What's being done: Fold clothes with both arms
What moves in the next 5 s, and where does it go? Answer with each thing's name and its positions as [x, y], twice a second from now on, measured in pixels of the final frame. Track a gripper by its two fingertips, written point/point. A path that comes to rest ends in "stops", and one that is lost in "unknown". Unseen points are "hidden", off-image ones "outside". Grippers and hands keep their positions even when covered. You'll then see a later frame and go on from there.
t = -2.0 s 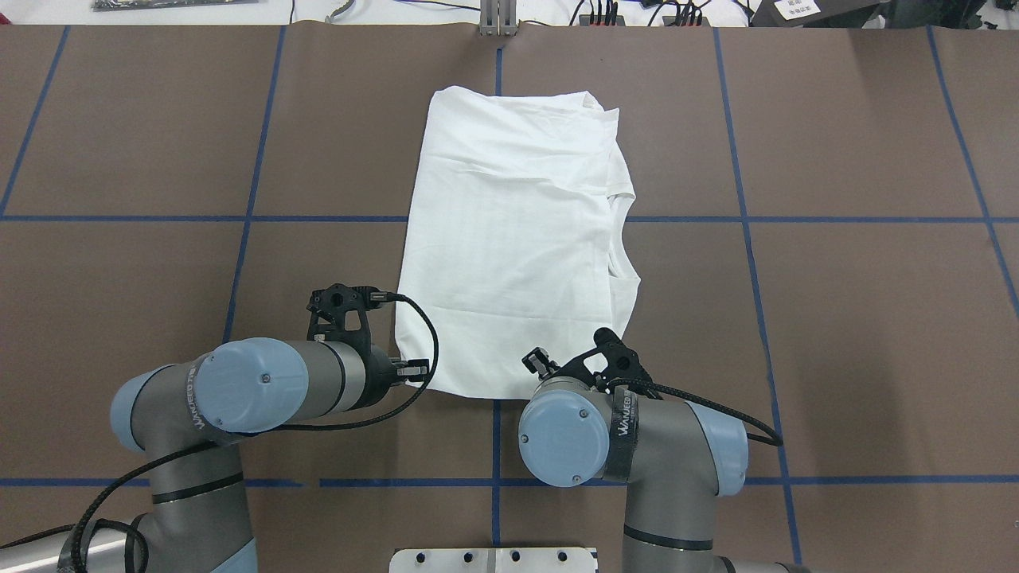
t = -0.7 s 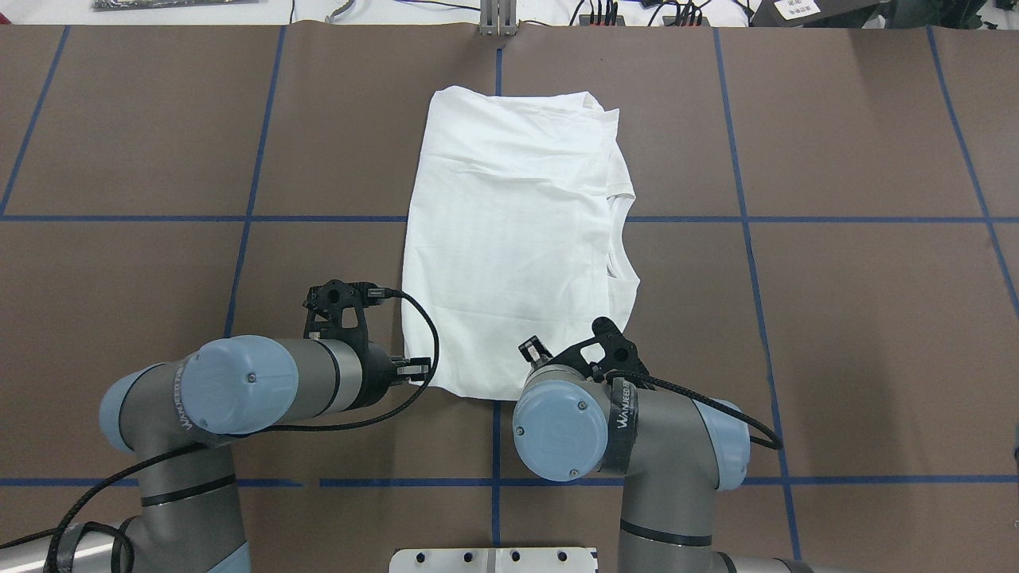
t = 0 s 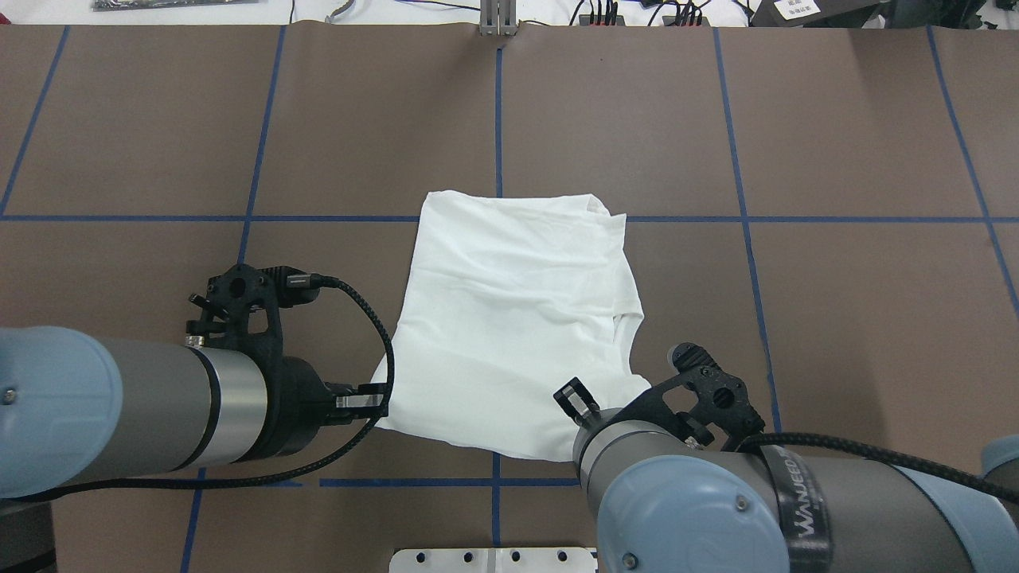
white shirt: [516, 329] [516, 318] [517, 309] [519, 301] [519, 295] [519, 290] [520, 285] stops
robot's left gripper: [382, 401]/[384, 401] [398, 371]/[399, 371] [404, 273]/[406, 273] [418, 225]/[419, 225] [434, 208]/[435, 208] [434, 206]/[435, 206] [410, 188]/[439, 189] [342, 174]/[400, 182] [337, 172]/[396, 181] [337, 172]/[395, 180] [346, 189]/[405, 194]
robot's right gripper: [593, 422]/[596, 427] [573, 372]/[577, 376] [573, 295]/[577, 298] [569, 253]/[573, 256] [563, 230]/[566, 233] [568, 224]/[572, 227] [543, 202]/[583, 226] [508, 250]/[564, 270] [520, 249]/[575, 262] [557, 180]/[609, 187] [571, 124]/[626, 128]

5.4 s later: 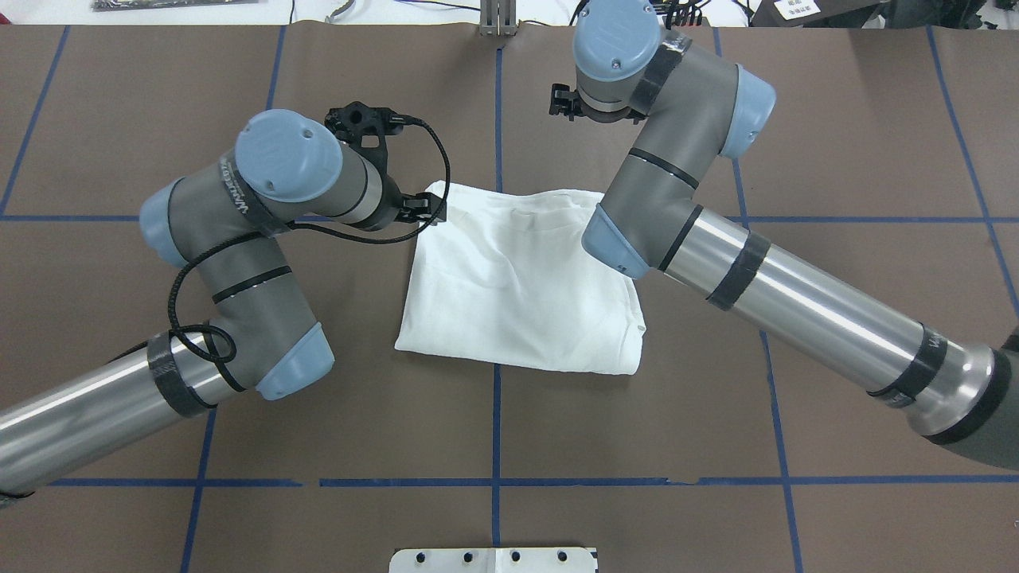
robot's left gripper: [376, 218]/[434, 220] [403, 239]/[459, 241] [405, 216]/[460, 217] [388, 157]/[441, 155] [373, 143]/[430, 145] [246, 128]/[314, 145] [51, 114]/[123, 142] outside/[12, 172] outside outside outside
robot's right gripper: [574, 115]/[632, 118] [589, 123]/[649, 125] [595, 127]/[654, 130] [597, 133]/[656, 135] [600, 139]/[659, 141] [682, 134]/[743, 133] [840, 130]/[900, 122] [995, 182]/outside outside outside outside

